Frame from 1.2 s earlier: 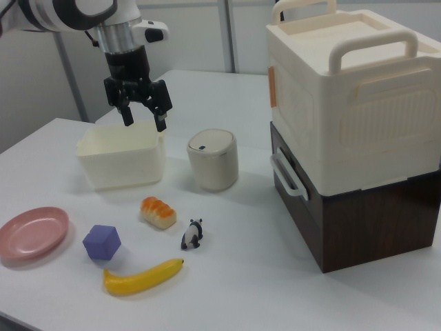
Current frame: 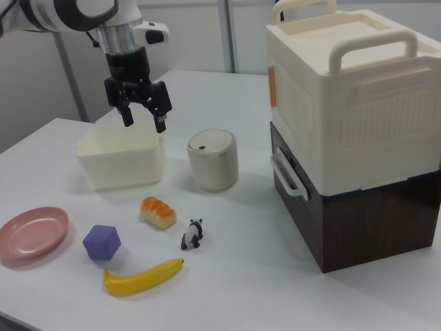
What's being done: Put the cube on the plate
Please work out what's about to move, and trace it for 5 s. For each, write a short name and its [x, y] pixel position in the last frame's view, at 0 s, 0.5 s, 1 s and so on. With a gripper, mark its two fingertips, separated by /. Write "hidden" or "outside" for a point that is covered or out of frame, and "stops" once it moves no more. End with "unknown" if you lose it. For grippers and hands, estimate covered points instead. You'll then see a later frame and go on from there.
purple cube: [102, 242] [102, 242] [102, 242] [102, 242] [102, 242] [103, 242] [104, 242] [75, 228] [54, 218] [47, 217] [41, 216]
gripper: [161, 131]/[131, 126] [160, 135]/[130, 131] [155, 146]/[125, 141] [143, 173]/[112, 169] [126, 205]/[94, 203] [121, 231]/[90, 231] [116, 240]/[97, 240] [98, 229]/[79, 231] [51, 212]/[31, 216] [34, 204]/[4, 209] [60, 183]/[33, 185]

